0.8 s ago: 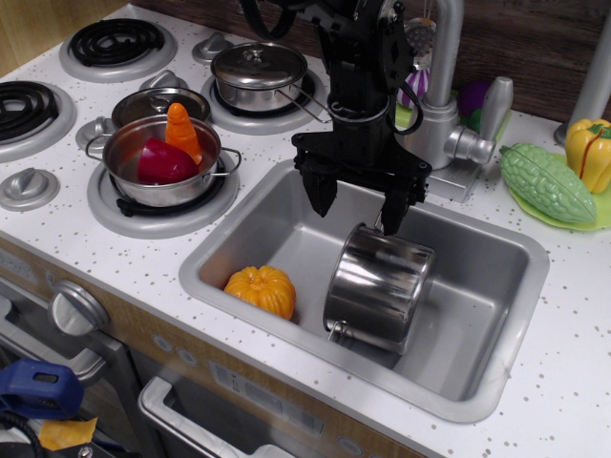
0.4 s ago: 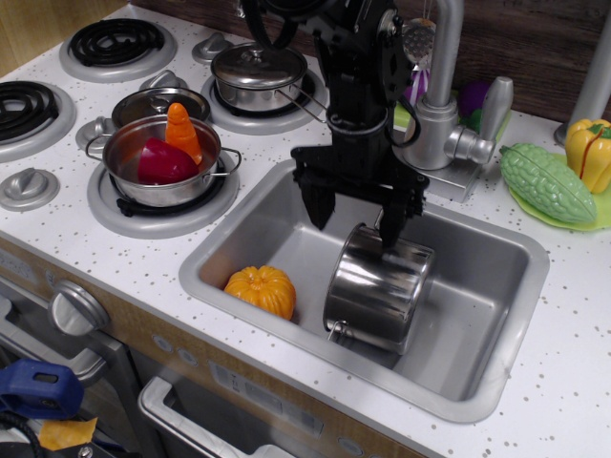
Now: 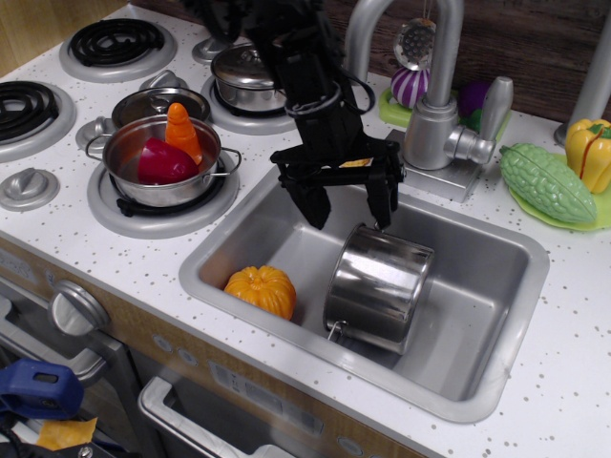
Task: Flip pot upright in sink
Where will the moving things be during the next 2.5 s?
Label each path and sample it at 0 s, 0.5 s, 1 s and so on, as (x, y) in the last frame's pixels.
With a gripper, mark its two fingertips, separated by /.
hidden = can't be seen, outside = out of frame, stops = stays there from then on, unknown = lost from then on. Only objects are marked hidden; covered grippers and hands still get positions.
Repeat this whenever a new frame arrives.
tall steel pot: (378, 288) (378, 288) (376, 300) (397, 311) (343, 289) (340, 277)
black robot gripper: (319, 228)/(384, 228) (333, 250)/(399, 242) (358, 276)/(427, 260) (394, 274)/(443, 275) (376, 271)/(398, 279) (382, 274)/(400, 282)

